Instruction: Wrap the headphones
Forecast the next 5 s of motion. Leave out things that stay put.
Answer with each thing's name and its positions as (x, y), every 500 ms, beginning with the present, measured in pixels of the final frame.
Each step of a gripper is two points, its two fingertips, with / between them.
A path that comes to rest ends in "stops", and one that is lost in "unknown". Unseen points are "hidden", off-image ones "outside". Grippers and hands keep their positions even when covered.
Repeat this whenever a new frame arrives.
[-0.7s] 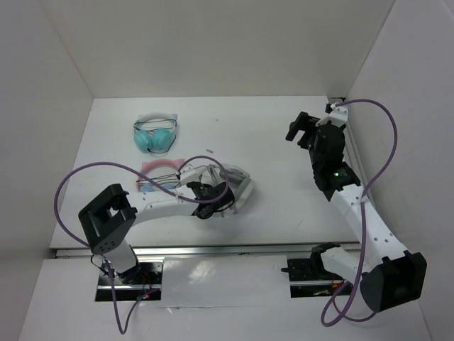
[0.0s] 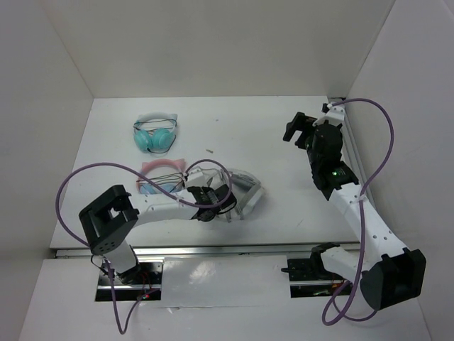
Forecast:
grey-white headphones: (236, 195) (238, 201) (242, 207) (249, 210) (256, 214) (256, 222) (246, 226) (229, 209) (226, 198) (221, 201) (220, 200)
robot's left gripper: (204, 205)/(205, 204) (214, 205)/(214, 205) (207, 217)/(208, 217) (212, 218)/(212, 218) (229, 211)/(230, 211) (236, 207)/(237, 208) (211, 213)/(211, 213) (194, 201)/(194, 201) (199, 199)/(200, 199) (181, 205)/(191, 206) (182, 196)/(200, 197)
robot's right gripper: (288, 124)/(313, 130) (296, 119)/(321, 127) (297, 118)/(323, 126) (297, 118)/(322, 126) (295, 119)/(321, 126) (295, 119)/(321, 126) (294, 119)/(320, 126) (293, 119)/(319, 125) (291, 120)/(316, 125) (288, 120)/(313, 124) (286, 120)/(311, 124)

